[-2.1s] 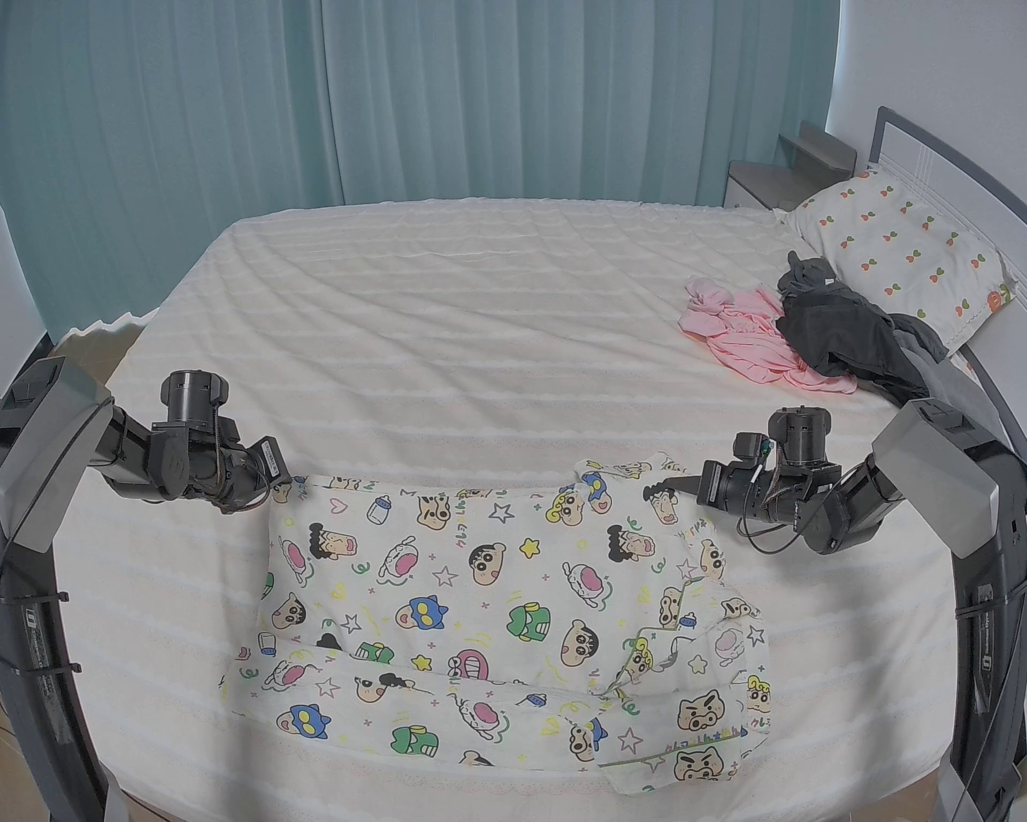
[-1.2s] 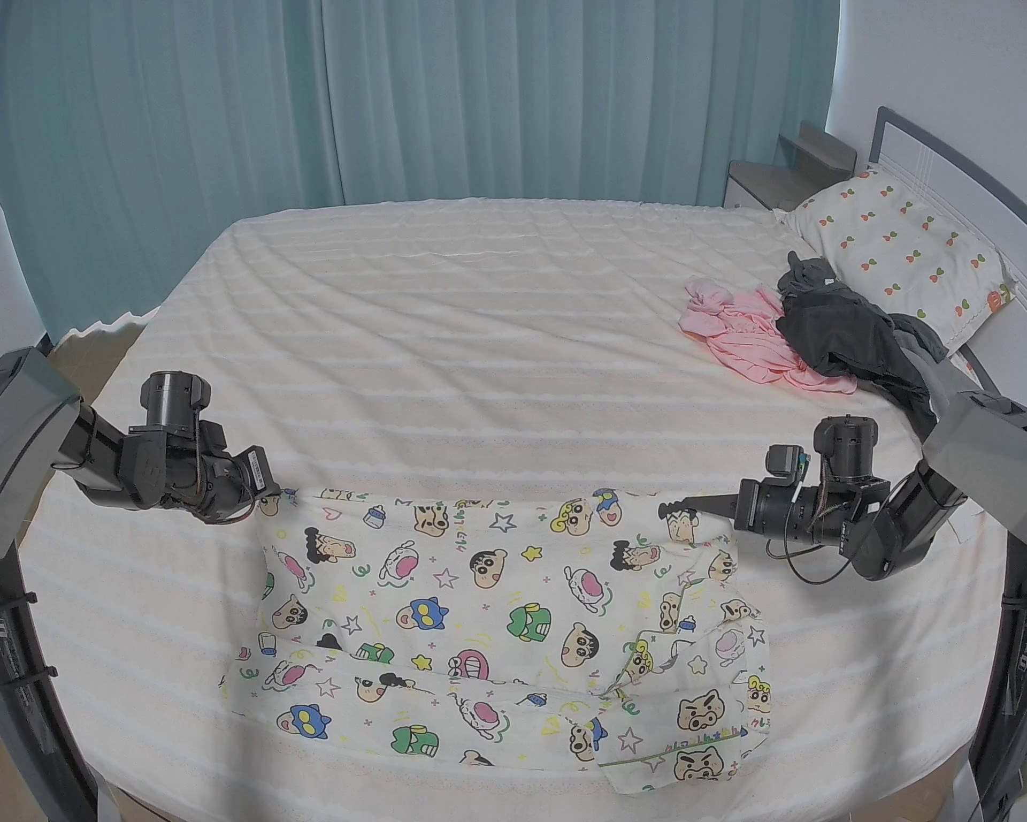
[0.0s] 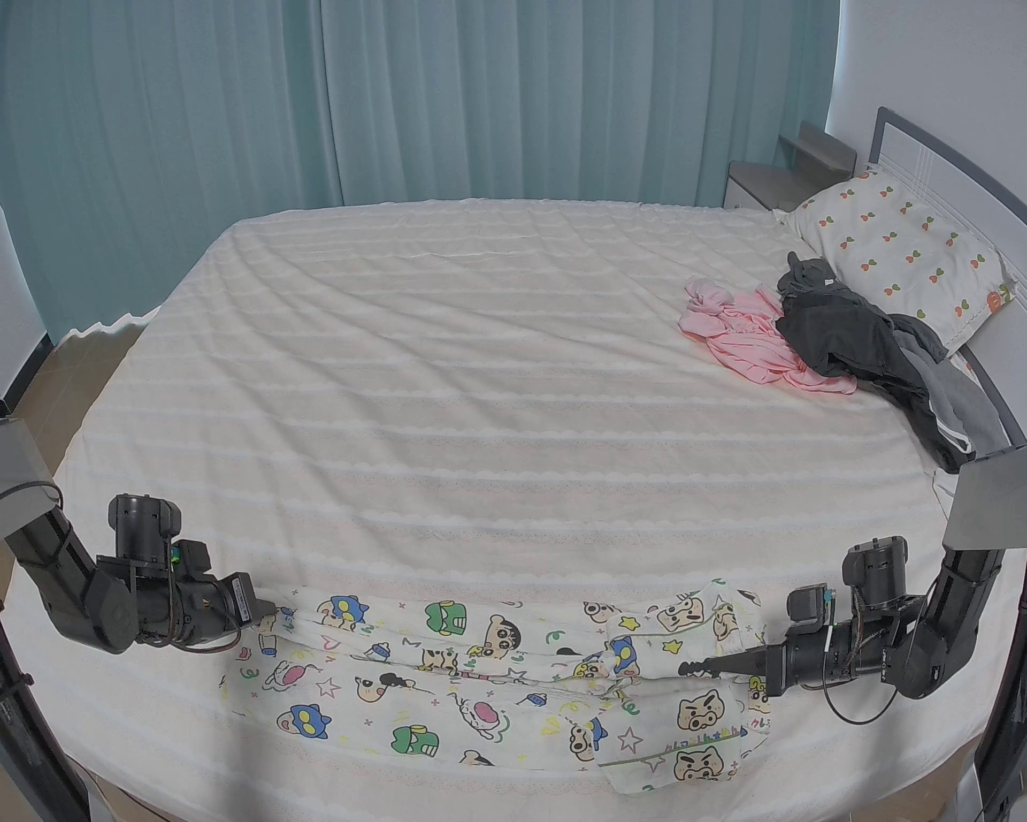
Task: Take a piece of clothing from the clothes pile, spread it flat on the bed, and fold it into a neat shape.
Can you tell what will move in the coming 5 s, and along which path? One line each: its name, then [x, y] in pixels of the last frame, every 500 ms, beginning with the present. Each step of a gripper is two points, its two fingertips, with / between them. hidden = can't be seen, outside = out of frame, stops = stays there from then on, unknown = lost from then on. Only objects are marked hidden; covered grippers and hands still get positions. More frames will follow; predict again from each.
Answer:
robot's left gripper: [271, 608]/[273, 607] [257, 648]/[291, 632] [230, 642]/[256, 590] [199, 602]/[193, 528] [192, 602]/[182, 533] stops
robot's right gripper: [709, 662]/[711, 661] [703, 692]/[727, 676] [736, 659]/[769, 642] [712, 592]/[752, 587] [682, 590]/[719, 585] [712, 611]/[715, 611] [710, 608]/[724, 605] [680, 613]/[729, 601] [720, 622]/[722, 622] [737, 636]/[752, 633] [709, 583]/[763, 576]

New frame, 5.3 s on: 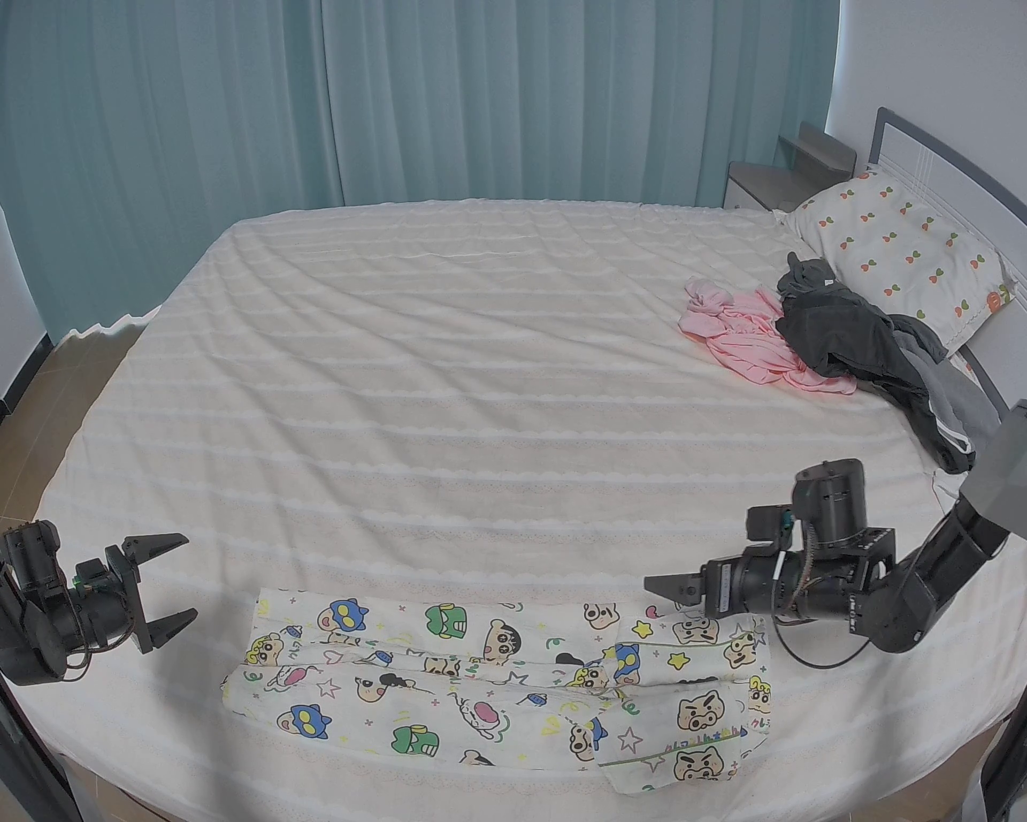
robot's left gripper: [194, 609]/[184, 540] [194, 610]/[185, 542] [195, 611]/[186, 543] [195, 611]/[186, 543] [185, 602]/[185, 534] [203, 592]/[222, 523] [223, 603]/[267, 555] [244, 631]/[289, 586] [253, 625]/[297, 578] [269, 607]/[288, 585] [273, 593]/[275, 591]
robot's right gripper: [648, 580]/[710, 570] [604, 620]/[670, 595] [629, 622]/[632, 621] [625, 610]/[632, 607] [621, 580]/[691, 562] [758, 581]/[814, 570] [773, 612]/[819, 596] [774, 619]/[820, 601] [771, 625]/[819, 607] [765, 635]/[812, 614] [764, 636]/[812, 615]

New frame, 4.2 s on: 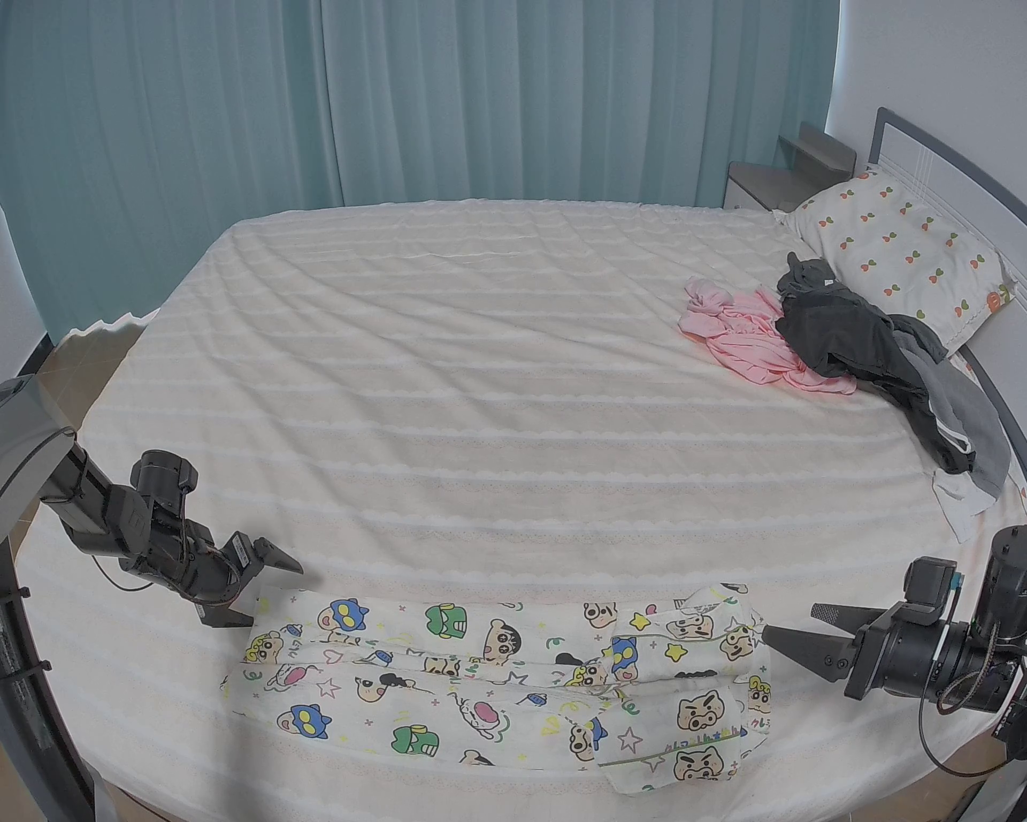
robot's left gripper: [256, 621]/[299, 572] [276, 600]/[278, 598] [268, 578]/[269, 576] [260, 549]/[262, 546] [261, 567]/[263, 564] [245, 594]/[282, 542] [260, 586]/[304, 554] [271, 590]/[314, 568] [288, 588]/[293, 585] [272, 579]/[275, 578] [255, 590]/[292, 570]
robot's right gripper: [767, 631]/[815, 611] [764, 636]/[812, 614] [764, 636]/[812, 615] [764, 637]/[812, 615] [764, 640]/[812, 617] [763, 643]/[811, 620] [761, 645]/[810, 622] stops

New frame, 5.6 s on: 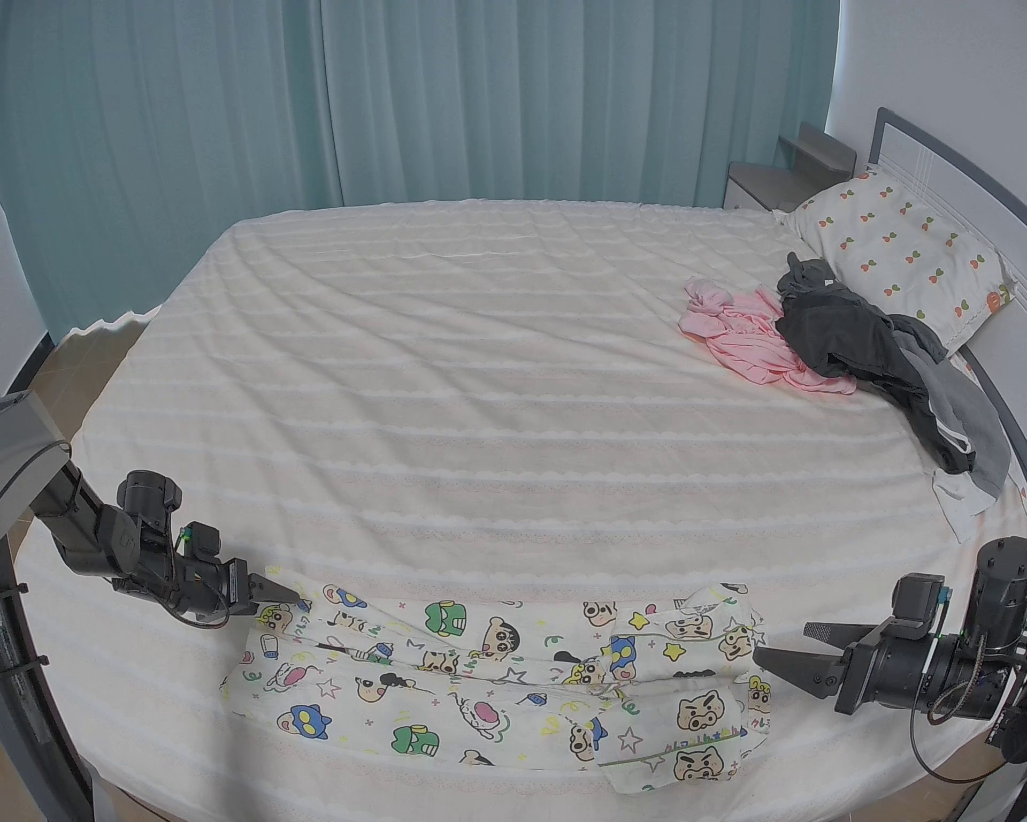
robot's left gripper: [266, 610]/[297, 598] [273, 604]/[274, 604] [252, 571]/[254, 570] [247, 552]/[249, 552] [241, 610]/[242, 610] [248, 649]/[250, 649] [225, 634]/[256, 625] [258, 590]/[301, 580] [271, 629]/[316, 622] [262, 642]/[308, 645] [257, 689]/[301, 703]

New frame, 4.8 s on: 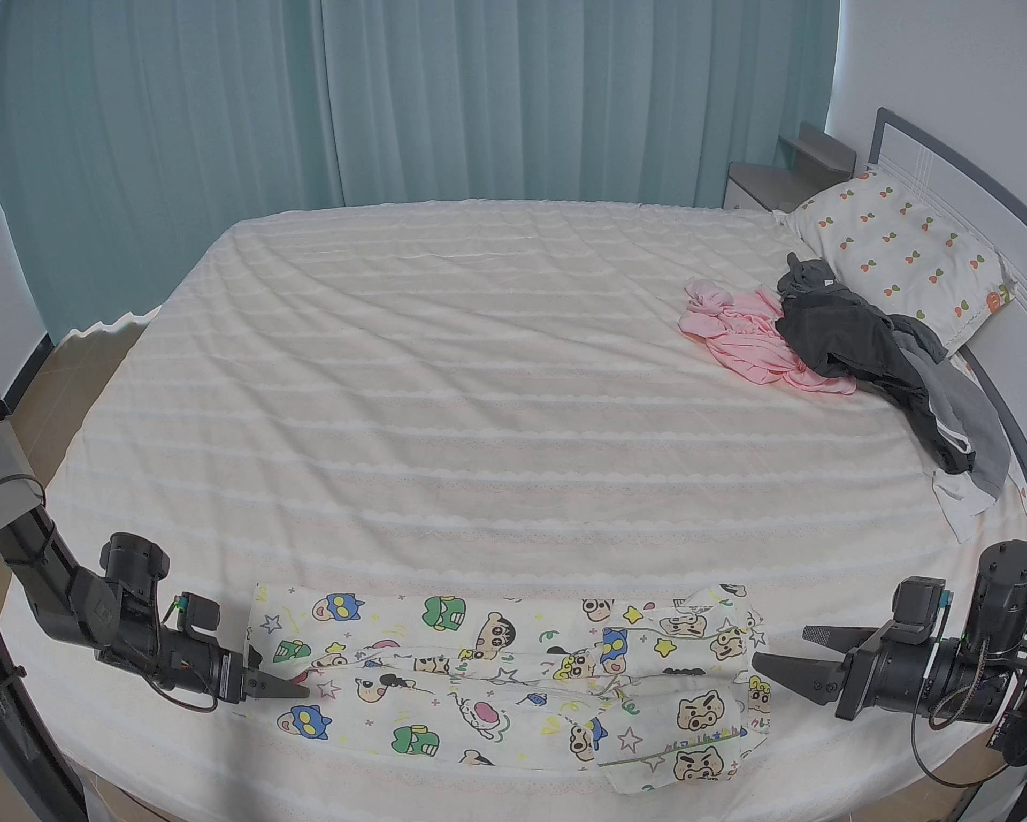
white cartoon-print shirt: [501, 679] [501, 679] [501, 679] [501, 679] [499, 679] [471, 678] [391, 671] [303, 657] [313, 655] [367, 658] [396, 665]
robot's left gripper: [261, 678]/[305, 691] [237, 687]/[280, 701] [219, 646]/[261, 646] [250, 647]/[294, 652] [279, 655]/[283, 655] [237, 641]/[240, 641] [158, 600]/[161, 599] [73, 558]/[74, 556] [125, 549]/[127, 547] [259, 559]/[261, 557] [389, 598]/[393, 597]

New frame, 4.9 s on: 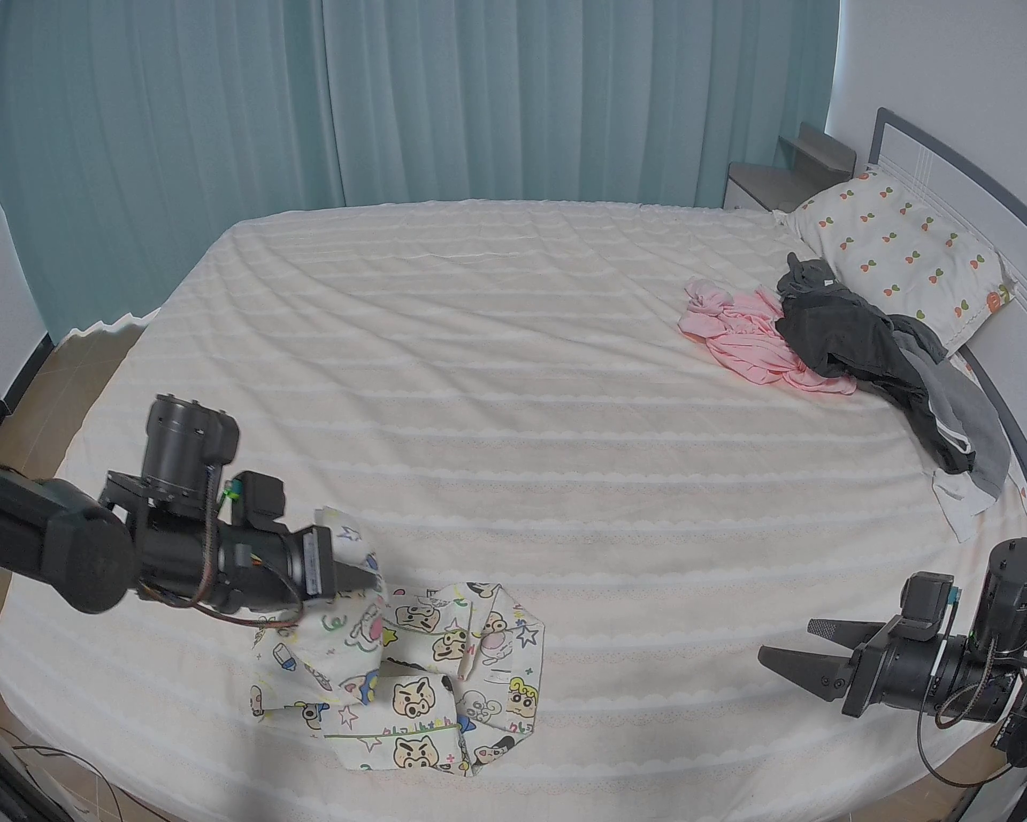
white cartoon-print shirt: [395, 665] [403, 668] [406, 672] [408, 667] [410, 651] [416, 645] [456, 646] [479, 651] stops
robot's left gripper: [369, 582]/[373, 581] [435, 625]/[442, 624] [421, 630]/[499, 611] [318, 677]/[386, 651] [293, 696]/[337, 657] [282, 694]/[312, 647] [278, 694]/[308, 645] [280, 691]/[310, 644] [283, 699]/[314, 653] stops
robot's right gripper: [763, 652]/[811, 627] [763, 652]/[811, 627] [763, 652]/[811, 627] [748, 661]/[796, 634] [628, 655]/[689, 631] [551, 670]/[617, 650] [545, 685]/[611, 665] [551, 700]/[615, 679] [562, 713]/[624, 690] [548, 716]/[608, 693] [594, 717]/[596, 715]

